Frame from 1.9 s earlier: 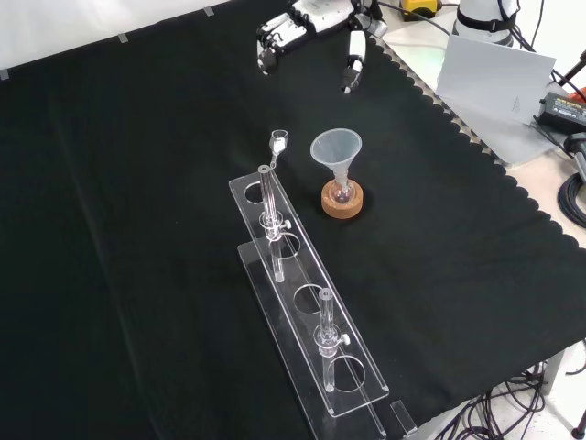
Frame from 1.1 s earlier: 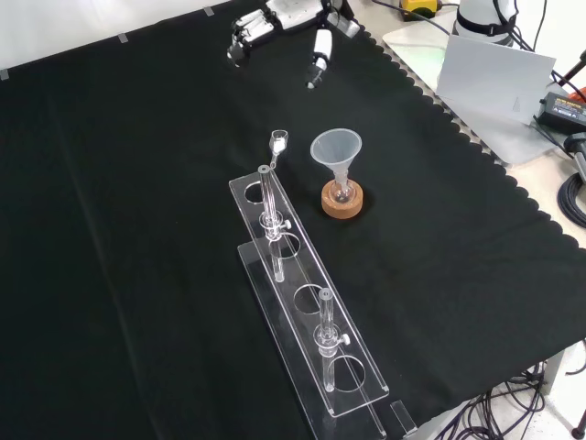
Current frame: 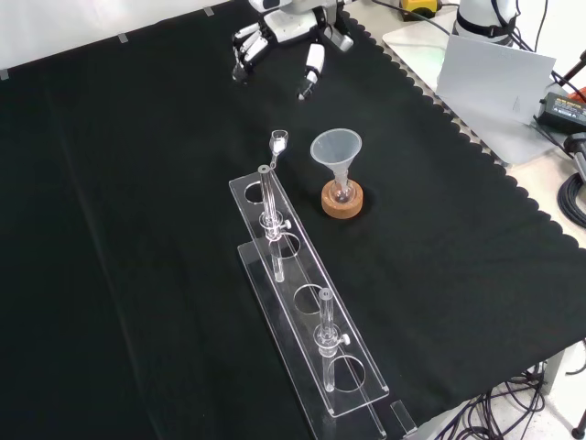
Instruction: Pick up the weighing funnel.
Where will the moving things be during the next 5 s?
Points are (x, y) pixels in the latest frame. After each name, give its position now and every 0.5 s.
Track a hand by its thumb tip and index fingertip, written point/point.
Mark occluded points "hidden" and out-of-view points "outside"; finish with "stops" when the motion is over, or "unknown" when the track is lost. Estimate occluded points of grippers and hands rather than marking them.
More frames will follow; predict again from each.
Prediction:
white robot hand: (301, 98)/(242, 82) (303, 119)/(247, 105) (301, 127)/(249, 113) (299, 136)/(250, 121) (298, 143)/(252, 128) (299, 147)/(253, 132) (299, 148)/(253, 133) (299, 148)/(255, 135) (301, 148)/(260, 138) (303, 150)/(267, 143) (302, 154)/(268, 147)

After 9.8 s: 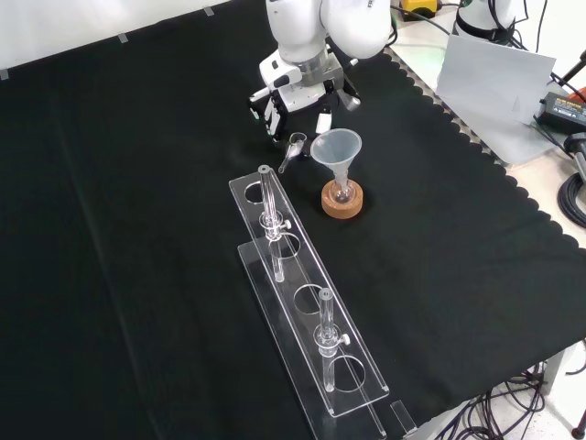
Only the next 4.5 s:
glass weighing funnel: (293, 149) (292, 150) (292, 151) (292, 152) (290, 150) (288, 148) (286, 146) (283, 141) (282, 132) (281, 122)
white robot hand: (304, 156)/(279, 147) (303, 156)/(279, 147) (302, 157)/(278, 148) (302, 157)/(278, 148) (300, 156)/(276, 146) (298, 153)/(274, 143) (296, 151)/(272, 141) (295, 145)/(270, 135) (294, 136)/(268, 125) (295, 126)/(267, 114)

